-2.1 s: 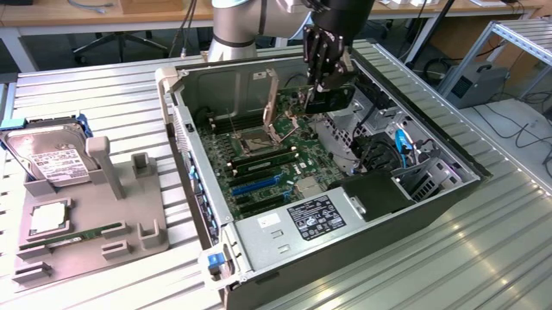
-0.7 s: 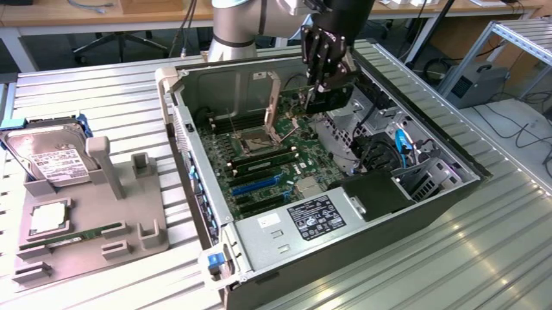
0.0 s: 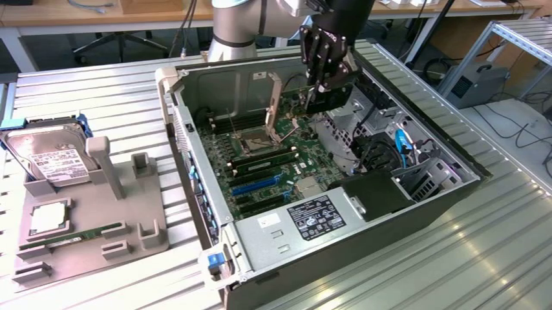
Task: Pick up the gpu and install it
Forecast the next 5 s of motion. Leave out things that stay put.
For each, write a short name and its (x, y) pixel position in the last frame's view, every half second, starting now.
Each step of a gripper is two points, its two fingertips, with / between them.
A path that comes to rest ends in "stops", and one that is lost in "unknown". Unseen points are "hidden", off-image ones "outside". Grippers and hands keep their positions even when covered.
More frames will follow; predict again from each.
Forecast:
graphics card: (313, 102) (313, 102) (313, 102) (313, 102) (312, 102) (310, 103) (307, 103) (305, 104) (304, 105) stops
gripper: (311, 92)/(316, 99) (311, 92)/(316, 99) (311, 92)/(316, 99) (311, 92)/(316, 99) (311, 92)/(316, 99) (306, 93)/(312, 100) (305, 94)/(310, 101) (305, 95)/(310, 101) (303, 96)/(308, 102) stops

